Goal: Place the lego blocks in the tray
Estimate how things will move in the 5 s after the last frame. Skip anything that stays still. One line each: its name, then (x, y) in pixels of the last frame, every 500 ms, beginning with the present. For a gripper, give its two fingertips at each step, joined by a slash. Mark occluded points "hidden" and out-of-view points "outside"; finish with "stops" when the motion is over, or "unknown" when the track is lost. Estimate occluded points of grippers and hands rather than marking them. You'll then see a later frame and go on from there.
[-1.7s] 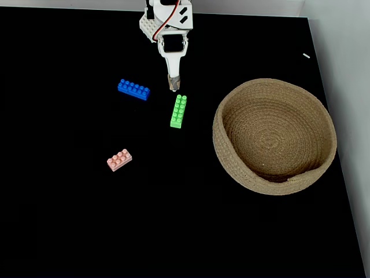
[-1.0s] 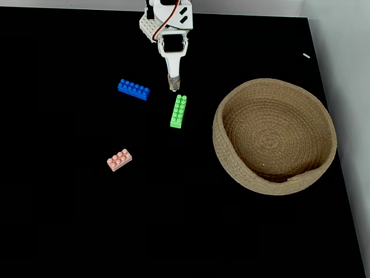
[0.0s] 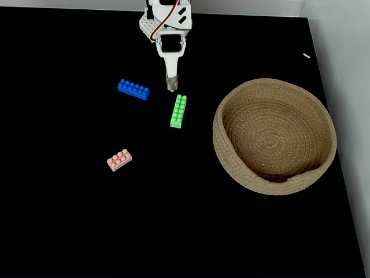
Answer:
green lego block: (179, 111) (179, 111) (179, 111) (179, 111) (179, 111) (179, 111) (180, 104) (182, 92) (218, 96) (257, 102) (279, 142)
white robot gripper: (172, 89)/(172, 91) (171, 98)/(165, 94) (170, 107)/(158, 97) (168, 116)/(151, 101) (182, 121)/(159, 104) (188, 125)/(166, 108) (186, 117)/(173, 102) (179, 100)/(179, 88) (212, 104)/(216, 90) (253, 111)/(255, 96) (240, 116)/(244, 98)

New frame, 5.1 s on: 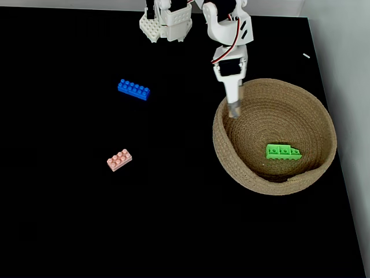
pink lego block: (120, 160) (120, 160) (120, 160) (120, 159) (121, 154) (122, 142) (161, 132) (208, 122) (244, 120) (242, 126) (242, 126)
white robot gripper: (235, 117)/(240, 98) (140, 122)/(148, 104) (128, 148)/(132, 126) (118, 168)/(119, 144) (114, 165)/(119, 148) (116, 154)/(119, 138) (158, 139)/(159, 127) (210, 124)/(209, 116) (247, 112)/(244, 109) (146, 103)/(160, 90) (111, 103)/(135, 82)

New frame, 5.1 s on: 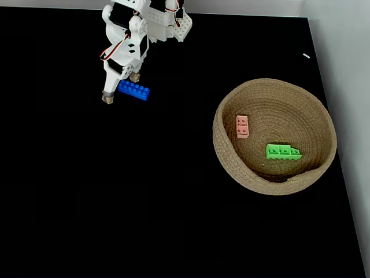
blue lego block: (134, 90) (132, 93) (159, 86) (231, 107) (266, 116) (265, 141) stops
white robot gripper: (108, 103)/(134, 82) (121, 96)/(131, 86) (146, 90)/(157, 78) (222, 114)/(226, 101) (247, 114)/(251, 103) (214, 108)/(218, 100) (172, 86)/(176, 84) (170, 88)/(170, 89) (172, 88)/(172, 89) stops

